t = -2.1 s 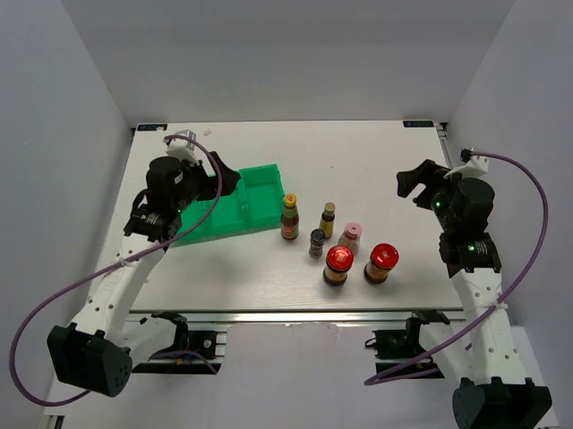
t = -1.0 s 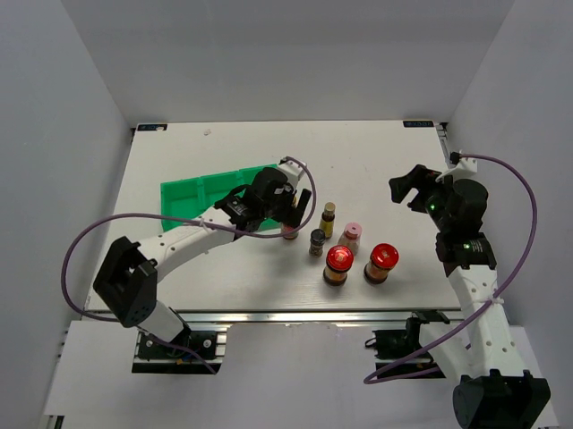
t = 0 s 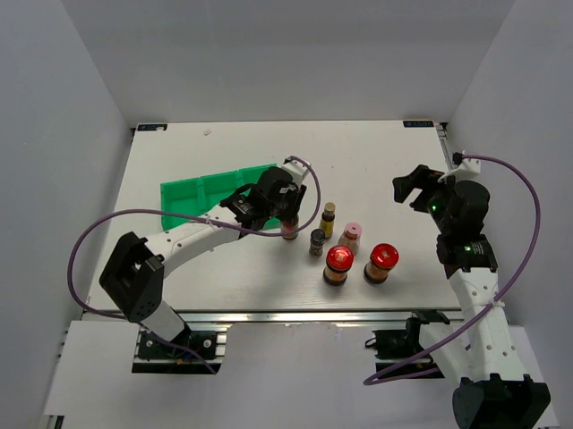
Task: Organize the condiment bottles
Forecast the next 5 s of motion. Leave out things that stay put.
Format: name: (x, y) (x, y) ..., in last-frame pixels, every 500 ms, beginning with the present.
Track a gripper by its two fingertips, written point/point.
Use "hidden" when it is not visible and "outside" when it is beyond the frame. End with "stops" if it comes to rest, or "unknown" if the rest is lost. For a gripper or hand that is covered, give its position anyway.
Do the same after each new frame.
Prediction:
tall yellow-capped sauce bottle: (290, 217) (276, 192) hidden hidden (181, 190) (180, 189) hidden hidden hidden hidden (180, 190)
robot's left gripper: (287, 202)/(299, 209) (268, 179)/(282, 184) (184, 166)/(199, 162) (154, 172)/(167, 166) (167, 175)/(180, 171) (169, 175)/(182, 171) (169, 180)/(181, 175) (165, 181)/(178, 176) (167, 181)/(179, 176) (163, 177)/(185, 169) (159, 169)/(187, 158)

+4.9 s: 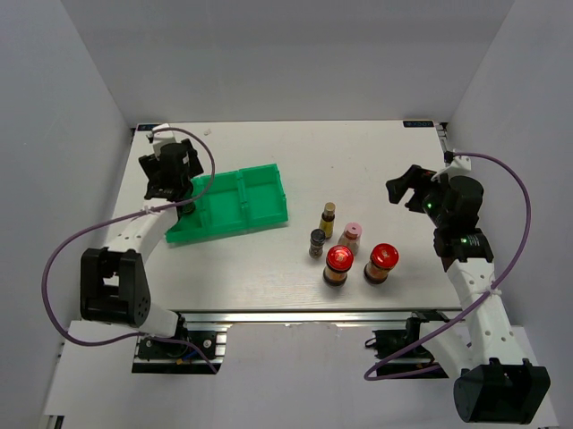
robot's left gripper: (160, 172)/(188, 161) (213, 151)/(242, 149) (305, 191)/(328, 206) (320, 196)/(344, 213) (324, 204)/(338, 213) (325, 206)/(334, 212) (294, 165)/(305, 169) (196, 174)/(208, 170) (171, 193)/(182, 187) (169, 201)/(179, 195) (174, 201)/(183, 196)
robot's right gripper: (389, 182)/(415, 187) (385, 190)/(410, 198) (397, 187)/(423, 198) (398, 187)/(425, 198) (398, 187)/(424, 198) (398, 187)/(424, 198) (398, 188)/(424, 198) (396, 188)/(423, 199) (394, 190)/(420, 200) stops

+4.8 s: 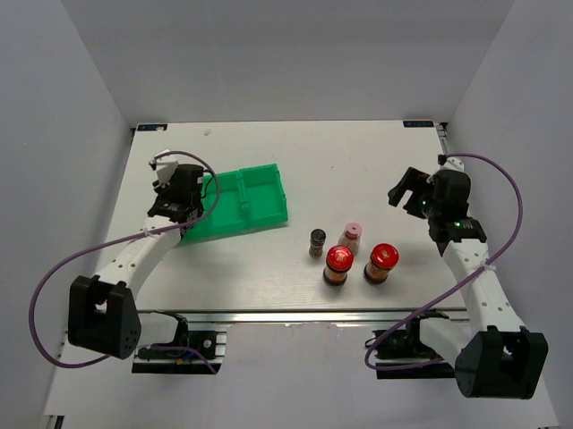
black-capped spice shaker: (317, 243) (317, 243) (317, 243) (317, 243) (317, 243) (317, 243) (317, 243) (317, 243) hidden hidden (218, 177)
robot's left gripper: (172, 200)/(181, 194) (173, 204)/(183, 199) (167, 207)/(191, 195) (172, 197)/(199, 183) (221, 187)/(249, 183) (255, 199)/(281, 205) (298, 233)/(318, 251) (310, 232)/(328, 249) (311, 229)/(322, 238) (232, 164)/(247, 164) (209, 173)/(223, 170)
robot's right gripper: (391, 192)/(417, 201) (387, 196)/(413, 205) (386, 196)/(411, 205) (388, 202)/(414, 212) (360, 223)/(388, 223) (358, 216)/(387, 215) (379, 200)/(409, 207) (383, 199)/(414, 207) stops

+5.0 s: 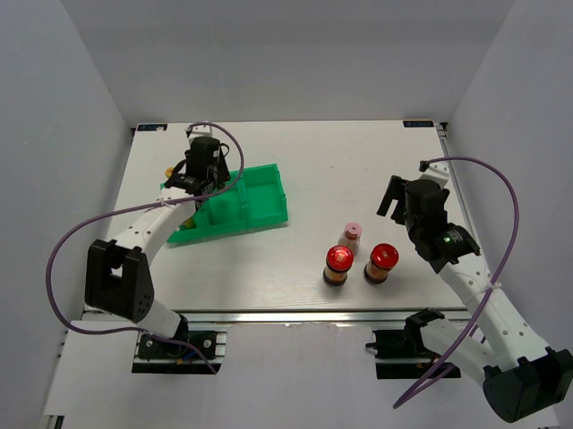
black-capped spice shaker: (218, 177) (222, 186) (222, 187) (222, 189) (222, 189) (222, 189) (222, 189) (222, 189) (222, 189) hidden hidden
pink-capped spice bottle: (350, 240) (350, 240) (350, 240) (350, 240) (350, 240) (350, 240) (350, 239) (348, 236) (339, 222) (276, 192) (232, 192)
robot's left gripper: (209, 173)/(223, 170) (215, 183)/(229, 180) (214, 185)/(227, 183) (209, 186)/(233, 180) (219, 174)/(247, 168) (317, 195)/(340, 207) (346, 216)/(366, 233) (345, 226)/(361, 240) (336, 213)/(350, 223) (256, 166)/(273, 168) (213, 189)/(230, 186)
robot's right gripper: (386, 199)/(416, 207) (386, 199)/(417, 207) (386, 199)/(417, 207) (386, 199)/(417, 207) (385, 200)/(415, 208) (419, 200)/(444, 218) (417, 206)/(441, 225) (417, 202)/(440, 221) (411, 202)/(435, 218) (388, 200)/(414, 210) (373, 192)/(400, 198)

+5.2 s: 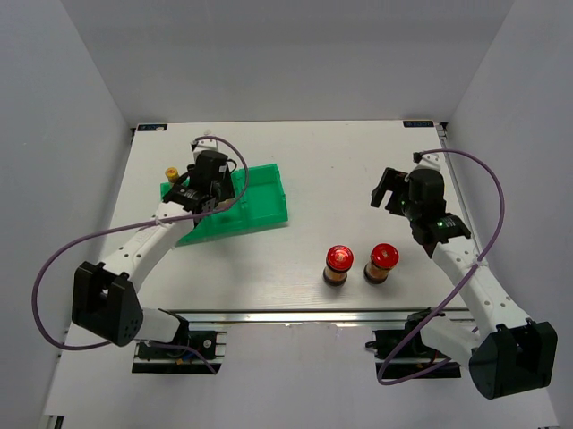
pink-capped spice bottle: (223, 195) (223, 207) stops
red-lidded sauce jar: (381, 264) (381, 264) (381, 264) (381, 264) (381, 264) (381, 264) (381, 264) (382, 264) (378, 260) (338, 225) (298, 190)
robot's left gripper: (210, 190)/(227, 187) (212, 198)/(228, 196) (211, 200)/(230, 196) (208, 196)/(236, 190) (227, 182)/(256, 180) (236, 185)/(264, 185) (235, 187)/(263, 187) (232, 187)/(260, 187) (231, 187)/(260, 187) (230, 193)/(259, 193) (203, 191)/(233, 184)
robot's right gripper: (374, 192)/(402, 198) (375, 192)/(403, 198) (375, 195)/(404, 200) (371, 203)/(399, 207) (375, 225)/(405, 230) (374, 248)/(404, 252) (370, 253)/(399, 256) (371, 258)/(399, 261) (373, 259)/(398, 262) (364, 228)/(389, 229) (309, 174)/(331, 169)

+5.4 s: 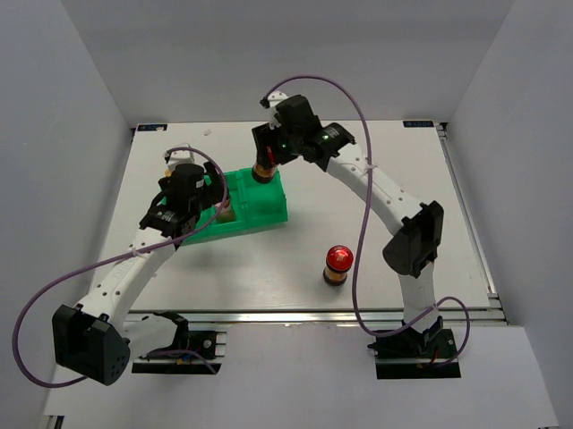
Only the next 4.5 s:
red-lidded sauce jar: (267, 163) (260, 169) (258, 175) (257, 178) (257, 178) (257, 178) (257, 178) (257, 178) (257, 178) hidden
red-lidded sauce jar: (338, 265) (338, 265) (338, 265) (338, 265) (338, 265) (338, 265) (338, 265) (337, 263) (320, 247) (278, 204)
robot's left gripper: (191, 196)/(220, 186) (190, 198)/(219, 188) (190, 200)/(219, 190) (193, 200)/(221, 190) (198, 198)/(226, 190) (276, 213)/(302, 222) (331, 242)/(350, 264) (334, 251)/(348, 268) (316, 237)/(334, 254) (264, 189)/(287, 196)
robot's right gripper: (259, 160)/(280, 151) (253, 178)/(272, 169) (249, 178)/(268, 170) (245, 175)/(268, 165) (245, 157)/(270, 147) (337, 175)/(365, 176) (393, 192)/(419, 203) (385, 193)/(411, 203) stops

